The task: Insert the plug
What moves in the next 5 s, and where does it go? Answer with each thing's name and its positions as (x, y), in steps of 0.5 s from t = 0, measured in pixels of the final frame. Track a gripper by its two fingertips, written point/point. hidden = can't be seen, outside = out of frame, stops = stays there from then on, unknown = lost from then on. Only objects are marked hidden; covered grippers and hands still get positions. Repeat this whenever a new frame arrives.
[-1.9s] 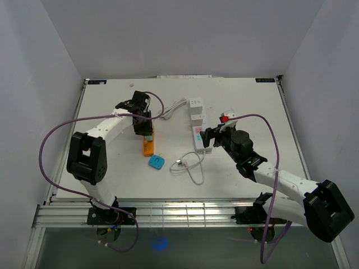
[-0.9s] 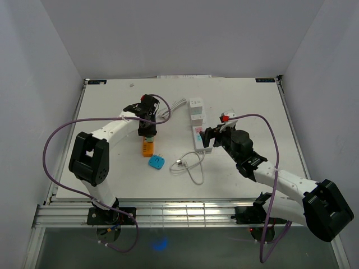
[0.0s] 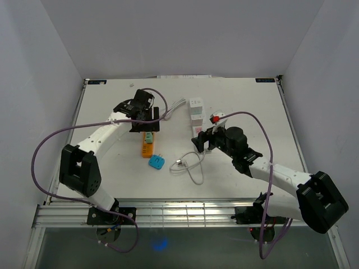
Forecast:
robot's left gripper: (140, 130)/(156, 130) (126, 125)/(144, 121) (123, 132)/(139, 124) (125, 132)/(140, 125) (127, 132)/(142, 125) (138, 132)/(151, 127) (123, 127)/(139, 120) (118, 130)/(131, 119) (119, 130)/(132, 120) (120, 130)/(133, 120) (148, 137)/(160, 131)
robot's right gripper: (191, 139)/(206, 130) (168, 163)/(179, 150) (155, 172)/(163, 159) (157, 171)/(165, 159) (159, 167)/(165, 160) (164, 158)/(170, 151) (154, 164)/(168, 153) (151, 167)/(167, 158) (148, 165)/(164, 158) (157, 166)/(169, 160) (169, 161)/(180, 152)

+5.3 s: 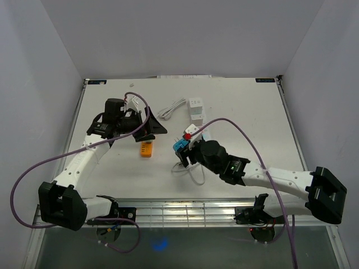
blue square plug adapter: (181, 146) (182, 145) (180, 147) (179, 148) (181, 149) (173, 141) (168, 135) (168, 135) (170, 135) (172, 136) (184, 130)
robot's left gripper: (156, 137)/(167, 131) (169, 139)/(178, 133) (174, 142)/(182, 137) (180, 145)/(182, 144) (181, 145)/(182, 145) (169, 133)/(171, 132) (167, 129)/(168, 129) (167, 130)/(168, 130) (169, 131)/(170, 131) (170, 132)/(170, 132) (160, 121)/(169, 122)
robot's right gripper: (176, 152)/(187, 142) (177, 153)/(186, 140) (175, 155)/(183, 142) (175, 156)/(183, 142) (175, 156)/(185, 138) (183, 149)/(194, 133) (184, 141)/(188, 134) (177, 137)/(178, 132) (170, 136)/(170, 133) (170, 135)/(169, 134) (179, 139)/(179, 138)

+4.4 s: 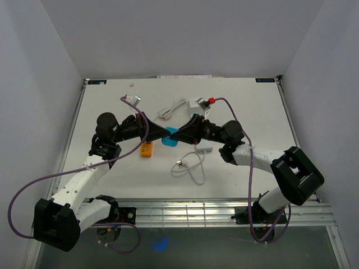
blue square plug adapter: (171, 137) (183, 130) (195, 125) (205, 130) (205, 130) (205, 132) (205, 133) stops
robot's left gripper: (170, 132)/(170, 132) (163, 123)/(170, 124) (152, 122)/(164, 121) (151, 125)/(164, 124) (149, 127)/(163, 128) (148, 130)/(162, 130) (147, 131)/(161, 132) stops
robot's right gripper: (170, 135)/(169, 134) (177, 140)/(177, 139) (194, 125)/(196, 125) (206, 125)/(209, 125) (200, 130)/(203, 129) (203, 130)/(206, 130) (202, 133)/(205, 133) stops

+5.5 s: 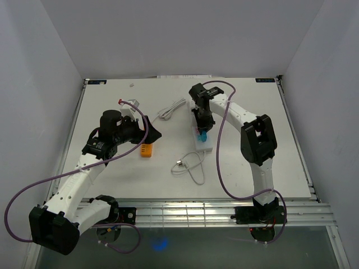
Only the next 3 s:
robot's left gripper: (147, 133)/(161, 134) (147, 133)/(161, 134) (146, 133)/(160, 135) (145, 133)/(159, 135) (139, 131)/(155, 135) (134, 126)/(150, 130) (133, 126)/(149, 130)
robot's right gripper: (201, 134)/(204, 134) (201, 135)/(204, 135) (194, 131)/(209, 128) (201, 127)/(218, 123) (223, 133)/(241, 130) (229, 131)/(248, 130) (230, 130)/(249, 129)

